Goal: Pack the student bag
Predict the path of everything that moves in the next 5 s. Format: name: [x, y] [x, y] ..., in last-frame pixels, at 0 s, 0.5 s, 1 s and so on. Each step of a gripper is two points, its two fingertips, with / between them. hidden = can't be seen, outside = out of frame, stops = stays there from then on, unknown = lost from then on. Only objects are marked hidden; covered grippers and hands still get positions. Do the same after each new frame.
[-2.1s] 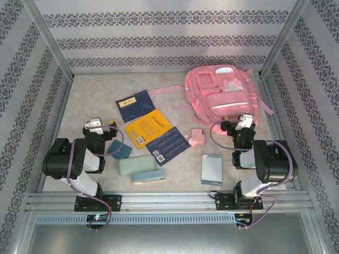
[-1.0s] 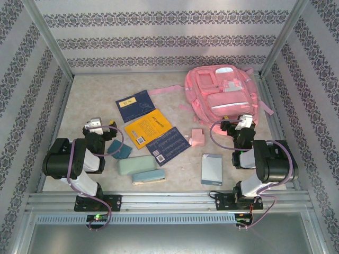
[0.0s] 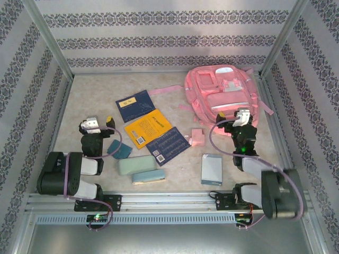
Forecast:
pink backpack: [222, 99] [222, 99] [222, 99] [222, 99] [222, 99] [222, 99] [222, 99] [220, 94] [214, 89] [204, 77] [190, 69]
robot's left gripper: [89, 119]/[108, 117] [103, 101]/[123, 103] [126, 93]/[146, 98] [130, 113]/[150, 110] [146, 117]/[164, 113] [149, 114]/[166, 111] [145, 115]/[163, 112] [141, 119]/[158, 117] [133, 111]/[151, 109] [123, 109]/[143, 107] [118, 107]/[138, 106]
robot's right gripper: [222, 112]/[241, 112] [201, 101]/[220, 97] [190, 113]/[210, 108] [213, 106]/[231, 112] [218, 120]/[229, 131] [236, 108]/[239, 120] [233, 107]/[234, 118] [229, 108]/[229, 109] [220, 89]/[220, 90] [203, 57]/[203, 58] [188, 52]/[188, 53]

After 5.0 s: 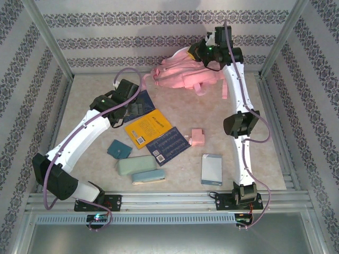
pink backpack: [190, 69] [186, 91] [188, 96] [188, 97] [188, 97] [185, 96] [182, 96] [181, 95] [180, 96] [180, 96] [178, 93]
navy book with yellow label: [136, 106] [136, 106] hidden hidden hidden hidden [129, 112] stops
robot's left gripper: [118, 107]/[138, 106] [134, 113]/[149, 113] [141, 111]/[157, 112] [143, 115]/[158, 116] [146, 119]/[160, 120] [148, 122]/[161, 123] [154, 122]/[163, 122] [157, 123]/[166, 123] [155, 124]/[165, 125] [154, 125]/[164, 125] [156, 122]/[165, 122]
robot's right gripper: [188, 52]/[188, 52] [196, 82]/[196, 82] [205, 80]/[225, 83] [227, 114]/[243, 119] [221, 107]/[227, 114] [217, 111]/[220, 115] [212, 108]/[213, 108] [210, 103]/[211, 103] [210, 110]/[214, 115] [210, 113]/[210, 114] [208, 96]/[208, 96]

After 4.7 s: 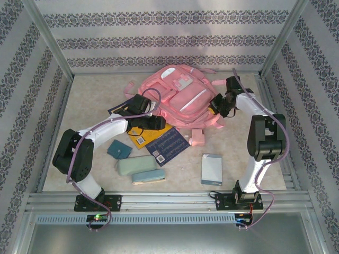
pink backpack: [180, 96] [177, 91] [176, 91] [175, 90] [174, 91] [172, 92] [175, 94] [180, 96] [185, 97] [189, 98] [191, 98]
robot's left gripper: [154, 125]/[164, 125] [159, 118]/[167, 118] [164, 120]/[170, 120] [166, 122]/[172, 123] [169, 118]/[171, 118] [168, 119]/[169, 119] [176, 123]/[177, 123] [188, 123]/[189, 123] [188, 120]/[189, 120] [184, 124]/[185, 123] [188, 124]/[190, 124]
robot's right gripper: [210, 110]/[210, 110] [205, 92]/[206, 92] [204, 92]/[205, 92] [203, 91]/[203, 92] [202, 91]/[202, 92] [199, 100]/[199, 100] [202, 104]/[203, 104] [209, 105]/[209, 106] [212, 111]/[213, 112] [208, 117]/[208, 117] [205, 113]/[206, 114]

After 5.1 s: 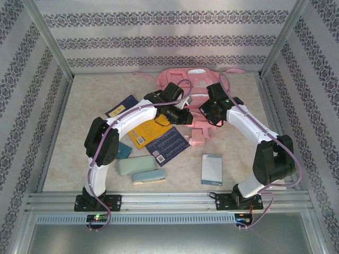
robot's left gripper: [190, 124]/[192, 124] [195, 125]/[203, 125] [171, 103]/[181, 102] [163, 107]/[173, 103] [161, 117]/[170, 111] [166, 117]/[172, 110] [171, 111]/[171, 110] [171, 105]/[171, 105] [172, 103]/[172, 103] [175, 102]/[175, 102] [171, 100]/[171, 99]
robot's right gripper: [205, 114]/[205, 114] [199, 114]/[199, 114] [198, 106]/[198, 107] [197, 112]/[197, 113] [198, 113]/[199, 114] [199, 113]/[200, 113] [199, 112]/[200, 113] [196, 109]/[202, 111] [183, 122]/[189, 122] [185, 119]/[187, 119] [198, 114]/[198, 114]

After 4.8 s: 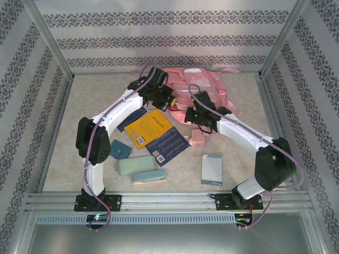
pink backpack: [193, 97] [192, 96] [191, 96] [190, 96] [189, 95] [188, 95] [188, 96] [187, 96] [186, 97] [182, 97] [179, 98]
robot's left gripper: [174, 101]/[174, 101] [169, 99]/[169, 99] [171, 99]/[171, 99] [172, 99]/[172, 99] [170, 100]/[170, 100] [169, 101]/[169, 101] [169, 101]/[169, 101] [169, 102]/[169, 102] [165, 101]/[165, 101] [160, 100]/[160, 100] [158, 100]/[158, 100]
robot's right gripper: [190, 116]/[190, 116] [195, 116]/[196, 117] [179, 112]/[186, 114] [185, 113]/[185, 113] [184, 114]/[185, 114] [182, 117]/[182, 117] [180, 117]/[182, 117] [180, 121]/[180, 121] [183, 119]/[183, 119] [191, 118]/[191, 118] [202, 117]/[203, 117]

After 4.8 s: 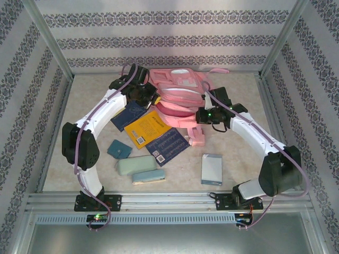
pink backpack: [180, 97] [178, 99] [176, 101] [174, 102] [175, 102] [175, 102] [175, 102] [175, 101] [172, 100] [169, 100] [168, 101]
robot's left gripper: [158, 99]/[158, 99] [157, 99]/[157, 99] [137, 93]/[144, 86] [136, 125]/[142, 114] [151, 122]/[155, 113] [152, 121]/[155, 116] [153, 121]/[155, 116] [155, 115]/[155, 115] [151, 107]/[151, 107] [148, 99]/[148, 99] [148, 97]/[148, 97]
robot's right gripper: [198, 118]/[198, 118] [201, 119]/[201, 119] [175, 127]/[175, 127] [163, 128]/[163, 128] [160, 127]/[160, 127] [160, 127]/[160, 127] [160, 127]/[161, 127] [162, 127]/[162, 127] [167, 124]/[167, 124] [182, 121]/[183, 121] [196, 118]/[196, 118]

